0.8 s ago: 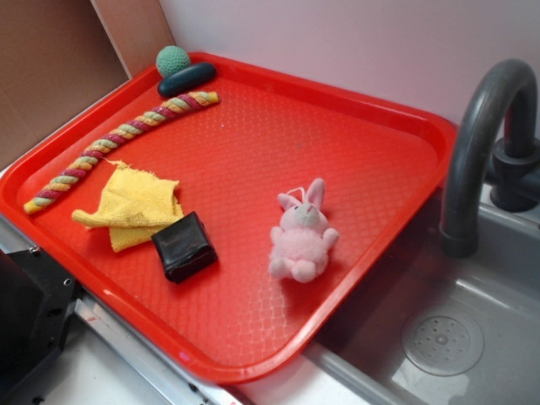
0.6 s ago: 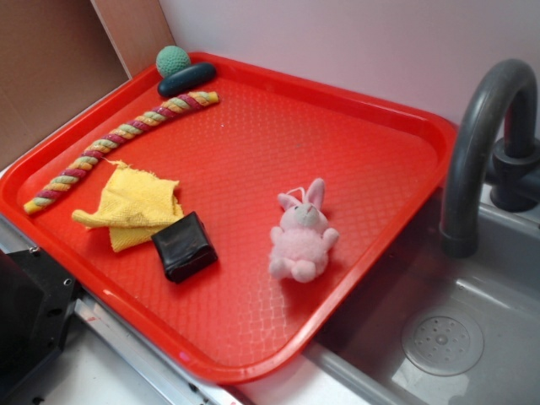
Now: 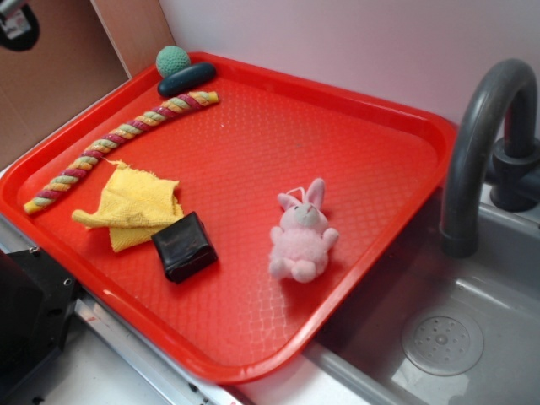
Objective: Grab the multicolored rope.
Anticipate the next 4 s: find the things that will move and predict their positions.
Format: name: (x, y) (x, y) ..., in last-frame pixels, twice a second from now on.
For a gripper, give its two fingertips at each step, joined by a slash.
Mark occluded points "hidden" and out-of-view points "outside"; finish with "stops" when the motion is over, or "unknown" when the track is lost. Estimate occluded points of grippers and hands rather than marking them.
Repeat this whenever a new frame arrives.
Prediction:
multicolored twisted rope: (116, 139) (116, 139) (116, 139) (116, 139) (117, 140) (122, 139) (134, 105) (148, 61) (156, 35)
robot's right gripper: outside/(27, 50) (23, 74)/(57, 89) (66, 131)/(92, 148) (66, 168)/(98, 191) (68, 173)/(99, 197) (75, 177)/(97, 193) (78, 176)/(93, 186) (101, 99)/(118, 107) (105, 31)/(121, 37)

